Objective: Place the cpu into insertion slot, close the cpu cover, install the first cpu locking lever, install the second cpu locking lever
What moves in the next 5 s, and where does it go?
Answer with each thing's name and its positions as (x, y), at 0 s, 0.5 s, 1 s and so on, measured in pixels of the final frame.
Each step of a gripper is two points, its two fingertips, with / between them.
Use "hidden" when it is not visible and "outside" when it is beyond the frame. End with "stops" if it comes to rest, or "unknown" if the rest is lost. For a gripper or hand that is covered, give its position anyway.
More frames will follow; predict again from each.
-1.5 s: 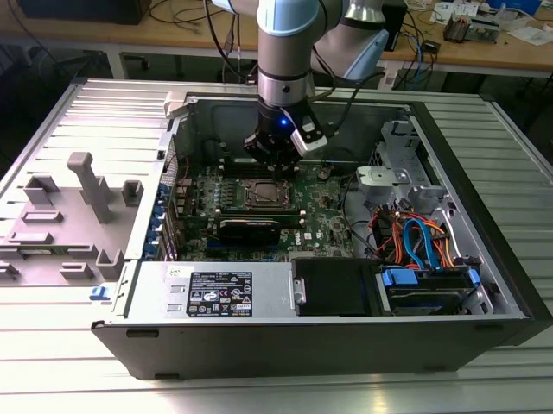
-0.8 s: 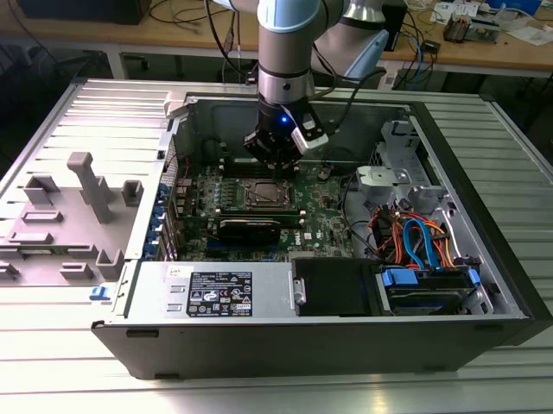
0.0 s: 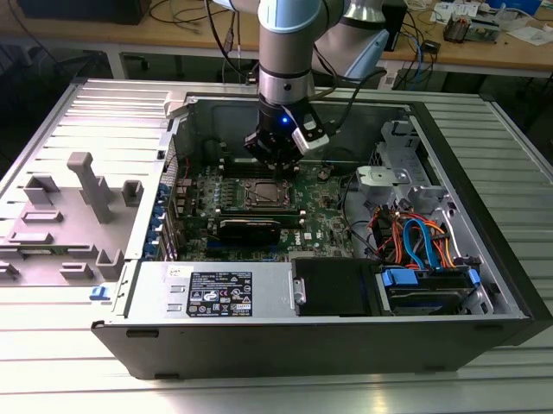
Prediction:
gripper: (278, 177)/(278, 177) (278, 177)/(278, 177) (278, 177)/(278, 177) (278, 180)/(278, 180) (278, 178)/(278, 178) (278, 182)/(278, 182) (279, 186)/(278, 186) stops

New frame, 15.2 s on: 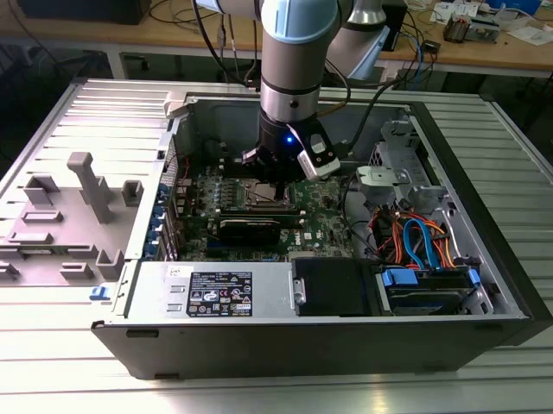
gripper: (279, 194)/(279, 194) (279, 194)/(279, 194) (279, 194)/(279, 194) (279, 194)/(279, 194) (279, 194)/(279, 194) (277, 194)/(277, 194) (273, 193)/(272, 193) (263, 192)/(263, 192) (261, 191)/(261, 191) (261, 192)/(261, 192) (265, 191)/(265, 190)

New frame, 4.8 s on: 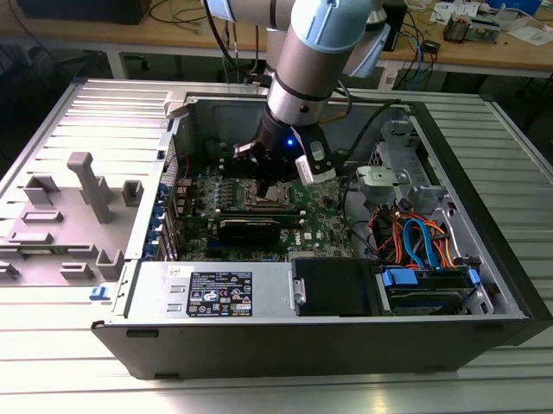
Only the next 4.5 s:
gripper: (263, 191)/(262, 191) (267, 190)/(267, 190) (266, 191)/(265, 191) (265, 194)/(265, 194) (261, 194)/(261, 194) (255, 196)/(255, 196) (255, 198)/(255, 198) (255, 199)/(255, 199) (250, 202)/(249, 202) (249, 204)/(249, 204)

